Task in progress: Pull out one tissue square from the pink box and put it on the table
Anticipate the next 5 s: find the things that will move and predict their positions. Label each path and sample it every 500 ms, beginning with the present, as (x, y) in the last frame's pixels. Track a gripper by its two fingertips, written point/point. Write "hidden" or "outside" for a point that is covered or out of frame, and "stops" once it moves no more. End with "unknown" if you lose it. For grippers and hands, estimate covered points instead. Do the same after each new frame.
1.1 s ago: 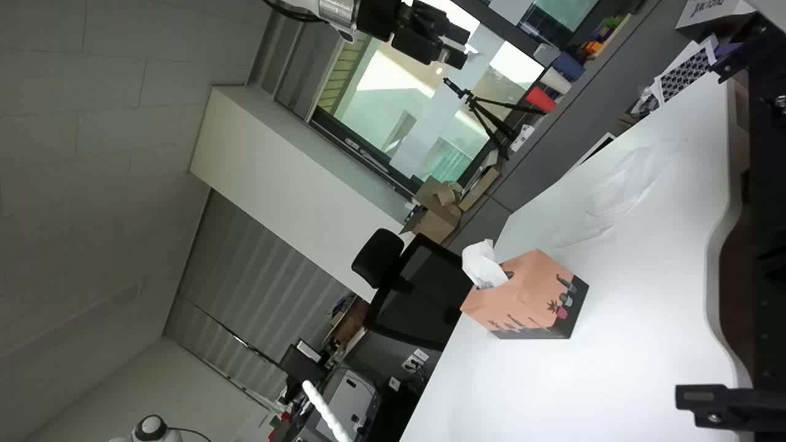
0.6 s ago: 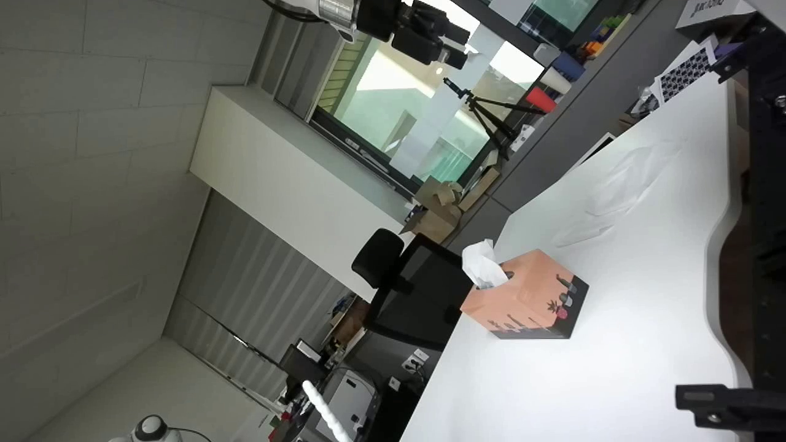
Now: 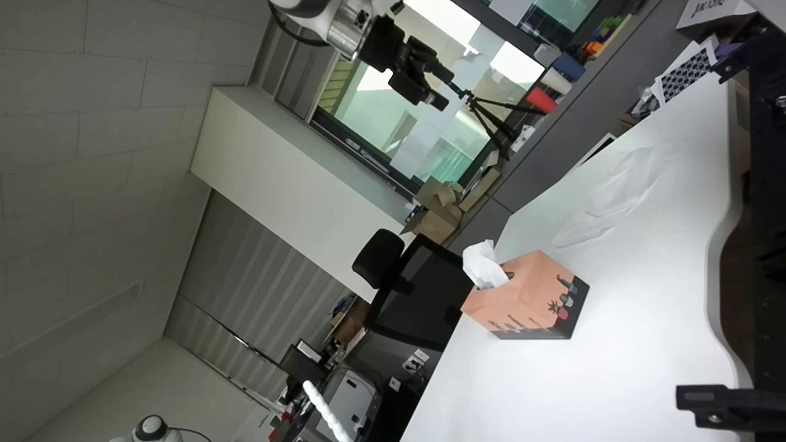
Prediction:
white tissue: (484, 264) (484, 264) (484, 264) (484, 264) (484, 264) (484, 264) (486, 267) (487, 268) (480, 249) (473, 209) (519, 200)
black robot gripper: (452, 77)/(446, 106) (451, 127)/(436, 151) (450, 176)/(426, 196) (453, 192)/(428, 209) (463, 206)/(438, 223) (491, 235)/(467, 253) (495, 258)/(481, 271) (485, 252)/(479, 257) (475, 236)/(473, 238) (465, 196)/(462, 199) (494, 180)/(491, 182)

